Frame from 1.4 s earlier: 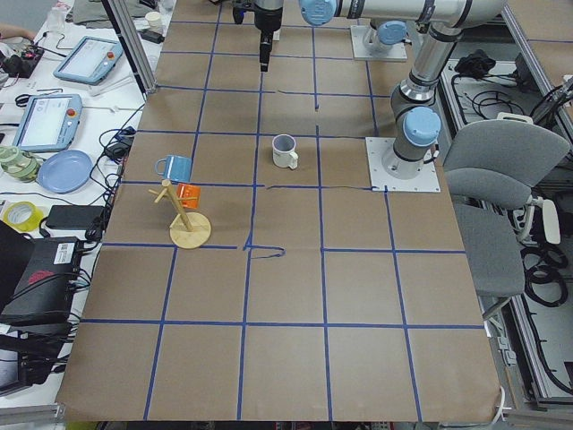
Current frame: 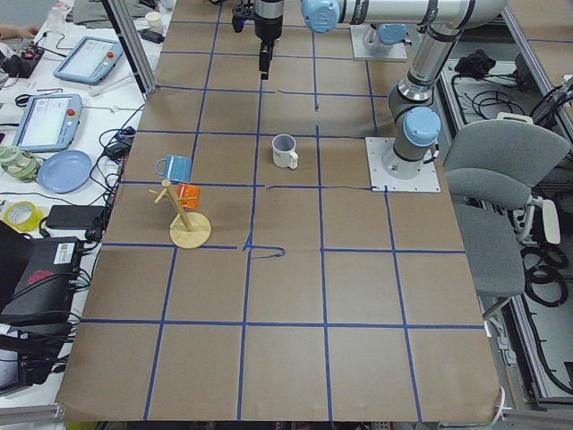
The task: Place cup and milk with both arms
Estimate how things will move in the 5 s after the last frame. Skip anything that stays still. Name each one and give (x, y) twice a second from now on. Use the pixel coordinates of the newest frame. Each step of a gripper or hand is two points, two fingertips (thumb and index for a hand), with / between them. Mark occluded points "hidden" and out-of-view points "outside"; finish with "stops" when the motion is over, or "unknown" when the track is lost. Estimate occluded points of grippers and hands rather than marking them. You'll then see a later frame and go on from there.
white mug: (285, 151) (285, 151) (285, 151) (285, 151) (285, 151) (285, 151) (285, 151) (285, 151) (285, 151) (285, 151) (273, 133)
left gripper: (264, 80)/(264, 73) (264, 80)/(264, 73) (264, 80)/(264, 73) (264, 80)/(264, 74) (266, 81)/(266, 75) (263, 98)/(263, 91) (260, 115)/(259, 108) (265, 134)/(265, 126) (276, 154)/(275, 144) (280, 160)/(280, 153) (270, 138)/(270, 132)
human hand: (32, 36)/(39, 30) outside outside outside outside outside outside outside (21, 49)/(31, 47) stops

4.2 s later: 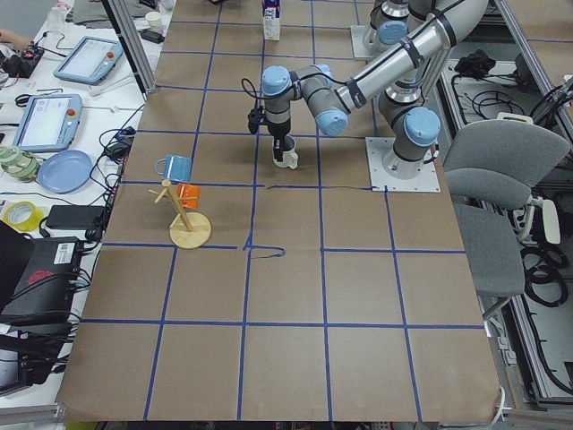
white mug: (285, 151) (283, 148) (268, 125) (265, 101) (269, 84) (278, 81) (288, 82) (297, 84) stops
left gripper: (279, 161)/(279, 151) (278, 156)/(278, 149) (265, 128)/(265, 122) (264, 104)/(264, 98) (268, 86)/(268, 81) (277, 82)/(277, 78) (287, 84)/(287, 79) (296, 86)/(296, 81) (287, 87)/(287, 81) (279, 88)/(279, 81) (277, 91)/(277, 83)
right gripper: outside outside outside outside outside outside outside outside outside (278, 16)/(278, 11) (284, 26)/(284, 22)

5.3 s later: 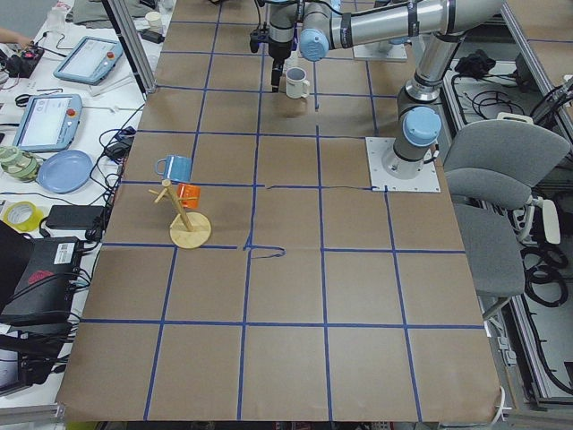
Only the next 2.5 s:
left gripper: (275, 92)/(275, 85) (266, 87)/(266, 80) (257, 81)/(257, 74) (250, 76)/(250, 69) (255, 75)/(255, 68) (259, 74)/(259, 67)

